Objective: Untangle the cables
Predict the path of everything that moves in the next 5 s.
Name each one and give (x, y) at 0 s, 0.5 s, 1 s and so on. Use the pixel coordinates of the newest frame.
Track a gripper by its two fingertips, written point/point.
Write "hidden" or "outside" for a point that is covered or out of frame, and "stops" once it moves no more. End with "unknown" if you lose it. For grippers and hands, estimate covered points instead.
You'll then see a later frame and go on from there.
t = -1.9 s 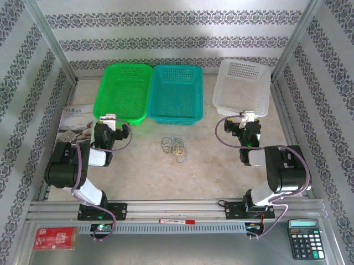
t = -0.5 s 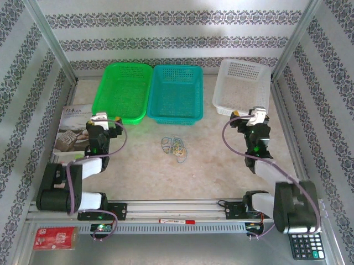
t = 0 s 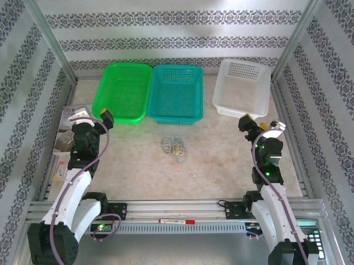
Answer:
white cable: (175, 146) (175, 146) (175, 146) (175, 146) (175, 146) (174, 145) (173, 144) (172, 142) (170, 141) (167, 139) (165, 133)
blue cable: (177, 149) (177, 149) (177, 149) (177, 149) (177, 149) (176, 148) (174, 146) (173, 144) (169, 145) (168, 145) (166, 144)
yellow cable: (174, 149) (174, 149) (174, 149) (174, 149) (174, 149) (173, 148) (171, 146) (169, 145) (168, 146) stops
white cable: (177, 150) (177, 150) (177, 150) (177, 150) (177, 150) (176, 149) (175, 148) (173, 147) (171, 149) stops
robot's left gripper: (85, 118)/(105, 111) (115, 131)/(131, 124) (136, 141)/(153, 138) (135, 139)/(152, 136) (135, 139)/(152, 135) (135, 139)/(152, 135) (135, 139)/(152, 135) (135, 138)/(152, 135) (142, 136)/(156, 137) (155, 138)/(168, 142) (162, 136)/(170, 139)
robot's right gripper: (246, 114)/(260, 123) (200, 140)/(210, 141) (189, 142)/(198, 143) (186, 141)/(193, 142) (184, 140)/(189, 141) (183, 141)/(188, 141) (186, 141)/(186, 141) (181, 136)/(181, 136) (169, 124)/(170, 124) (166, 122)/(166, 122) (162, 112)/(162, 112)

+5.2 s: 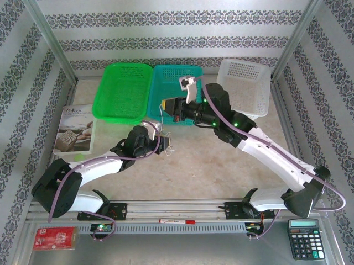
white cable: (164, 130) (166, 114) (170, 96) (172, 80) (184, 78) (176, 103) (176, 109) stops
blue cable: (166, 144) (169, 144) (171, 145) stops
white cable: (168, 150) (168, 151) (167, 155) (167, 158) stops
robot's left gripper: (163, 137)/(169, 139) (162, 141)/(166, 143) (161, 144)/(165, 145) (158, 143)/(166, 145) (148, 137)/(161, 140) (144, 134)/(161, 136) (143, 136)/(160, 137) (138, 141)/(155, 139) (135, 142)/(152, 138) (131, 139)/(146, 132) (124, 143)/(137, 133)
robot's right gripper: (163, 103)/(163, 103) (174, 75)/(174, 75) (183, 48)/(183, 48) (188, 29)/(189, 30) (188, 41)/(189, 41) (181, 68)/(188, 71) (178, 86)/(186, 88) (177, 130)/(186, 129) (172, 140)/(182, 138) (159, 134)/(168, 131) (155, 142)/(160, 141)

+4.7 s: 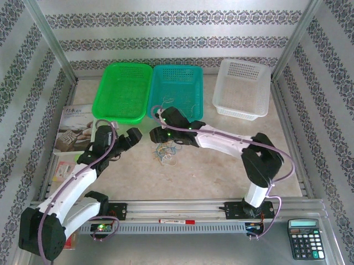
blue cable: (173, 147) (172, 148) (171, 148) (170, 148) (169, 147) (167, 141) (163, 132) (161, 122) (156, 109) (152, 89) (200, 55)
blue cable: (161, 152) (162, 153) (162, 153) (161, 152) (161, 152) (158, 151) (155, 150) stops
robot's left gripper: (126, 143)/(140, 133) (125, 144)/(138, 134) (130, 145)/(142, 135) (135, 143)/(146, 134) (137, 143)/(149, 134) (137, 143)/(149, 135) (139, 139)/(152, 134) (150, 132)/(164, 133) (155, 128)/(164, 129) (154, 134)/(163, 135) (149, 131)/(163, 133)
robot's right gripper: (152, 136)/(159, 133) (160, 147)/(166, 145) (179, 141)/(187, 140) (180, 147)/(186, 147) (180, 148)/(181, 148) (176, 125)/(176, 125) (174, 124)/(174, 124) (166, 114)/(166, 114) (161, 104)/(161, 104) (164, 80)/(165, 80) (218, 50)/(218, 50)

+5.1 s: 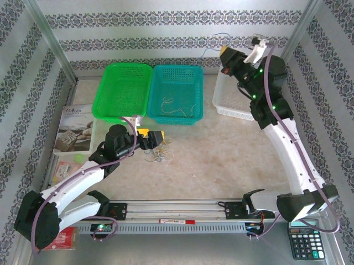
blue cable: (213, 47) (219, 70) (226, 94) (225, 99) (221, 106) (217, 113) (221, 108) (223, 114) stops
white plastic basket: (242, 89) (242, 89) (242, 89) (242, 89) (239, 93) (235, 98) stops
robot's left gripper: (149, 131)/(163, 133) (150, 127)/(163, 129) (151, 123)/(164, 125) (151, 124)/(165, 125) (150, 122)/(163, 123) (150, 122)/(163, 123) (149, 123)/(162, 123) (146, 126)/(159, 126) (133, 142)/(147, 136) (129, 145)/(143, 137) (131, 137)/(146, 131)
robot's right gripper: (223, 49)/(223, 49) (245, 55)/(245, 55) (239, 78)/(240, 79) (229, 90)/(229, 90) (216, 104)/(217, 104) (214, 108)/(214, 108) (231, 91)/(235, 95) (226, 84)/(236, 90) (180, 127)/(190, 127) (164, 149)/(172, 146) (173, 136)/(181, 136)

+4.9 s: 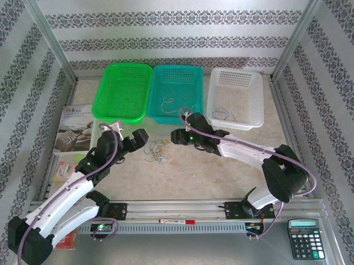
yellow cable: (162, 147) (162, 147) (162, 147) (162, 147) (163, 142) (166, 138) (166, 136) (162, 138) (164, 133) (165, 128) (151, 118)
blue cable: (154, 151) (154, 151) (154, 151) (154, 151) (155, 151) (162, 148) (167, 146) stops
white cable: (164, 156) (164, 156) (164, 156) (164, 156) (164, 156) (167, 153) stops
robot's left gripper: (131, 139)/(146, 133) (136, 133)/(152, 128) (137, 133)/(153, 128) (139, 134)/(154, 129) (139, 134)/(154, 129) (146, 134)/(157, 130) (157, 128)/(163, 127) (161, 126)/(165, 125) (166, 126)/(166, 126) (165, 113)/(165, 113) (139, 84)/(139, 84)
robot's right gripper: (172, 136)/(181, 136) (171, 143)/(179, 142) (169, 141)/(176, 140) (170, 140)/(170, 140) (174, 130)/(174, 130) (173, 129)/(173, 129) (170, 131)/(170, 131) (168, 132)/(168, 132) (168, 132)/(168, 132) (166, 137)/(169, 136) (170, 142)/(176, 140)

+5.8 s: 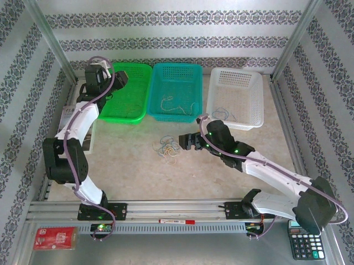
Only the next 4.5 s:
yellow cable: (127, 102) (129, 110) stops
blue cable: (167, 145) (167, 145) (167, 145) (167, 145) (167, 145) (166, 145) (165, 149) (165, 153) stops
white cable: (169, 152) (169, 152) (169, 153) (169, 153) (169, 153) (168, 153) (172, 155) (175, 158) stops
robot's left gripper: (120, 78)/(125, 75) (115, 79)/(130, 73) (124, 109)/(136, 103) (132, 137)/(144, 130) (132, 136)/(144, 129) (132, 135)/(144, 128) (135, 135)/(146, 128) (142, 134)/(151, 127) (163, 139)/(169, 134) (165, 136)/(169, 132)
robot's right gripper: (180, 137)/(197, 132) (180, 141)/(190, 138) (177, 148)/(185, 146) (166, 151)/(173, 149) (162, 151)/(168, 149) (167, 149)/(167, 149) (170, 142)/(170, 142) stops

